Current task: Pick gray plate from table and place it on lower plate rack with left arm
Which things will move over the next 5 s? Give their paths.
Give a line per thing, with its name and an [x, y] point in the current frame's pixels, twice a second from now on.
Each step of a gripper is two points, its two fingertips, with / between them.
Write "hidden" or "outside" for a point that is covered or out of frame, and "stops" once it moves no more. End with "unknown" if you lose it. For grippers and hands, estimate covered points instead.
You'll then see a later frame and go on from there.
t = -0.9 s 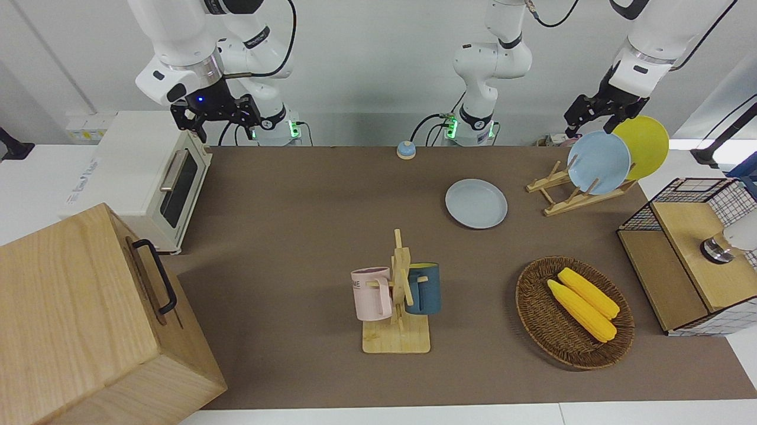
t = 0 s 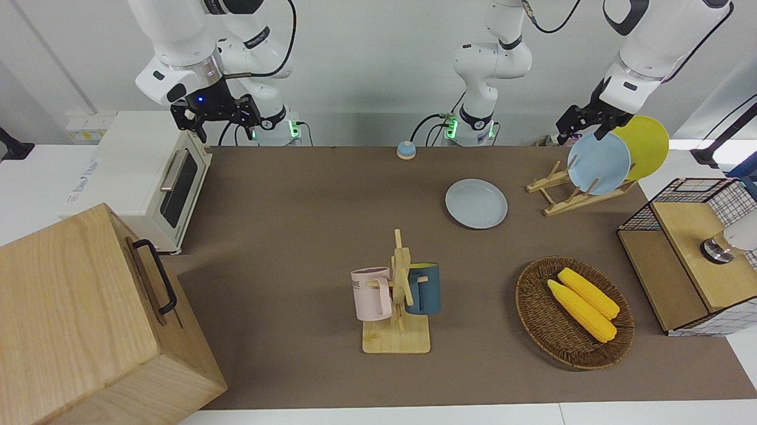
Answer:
gray plate: [477, 203] [477, 203] [477, 203] [477, 203] [478, 205] [485, 206] [520, 193] [556, 177] [579, 168] [569, 169] [561, 178]
robot's left gripper: [562, 142]/[596, 137] [534, 182]/[565, 178] [505, 196]/[533, 192] [493, 202]/[518, 197] [501, 203]/[503, 203] [506, 201]/[507, 200] [531, 188]/[532, 188] [585, 158]/[586, 157] [605, 141]/[606, 141] [590, 142]/[591, 142] [579, 157]/[580, 157]

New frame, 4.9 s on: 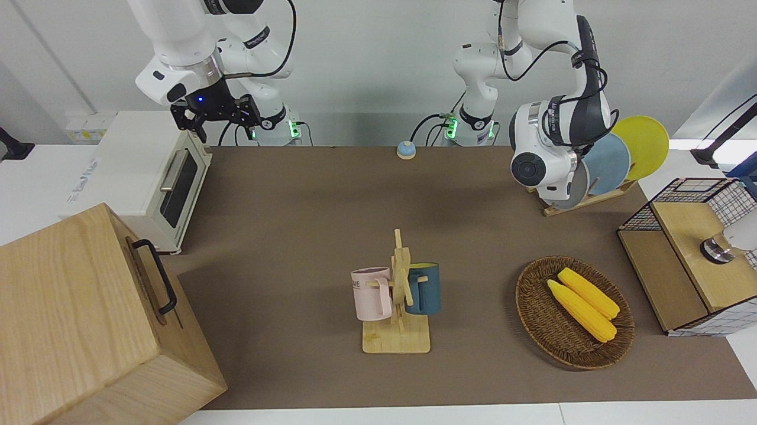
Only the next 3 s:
robot's left gripper: [580, 155]/[581, 155] [572, 163]/[580, 157] [548, 176]/[574, 155] [537, 179]/[564, 156] [557, 168]/[588, 147] [573, 148]/[612, 139] [558, 142]/[598, 143]

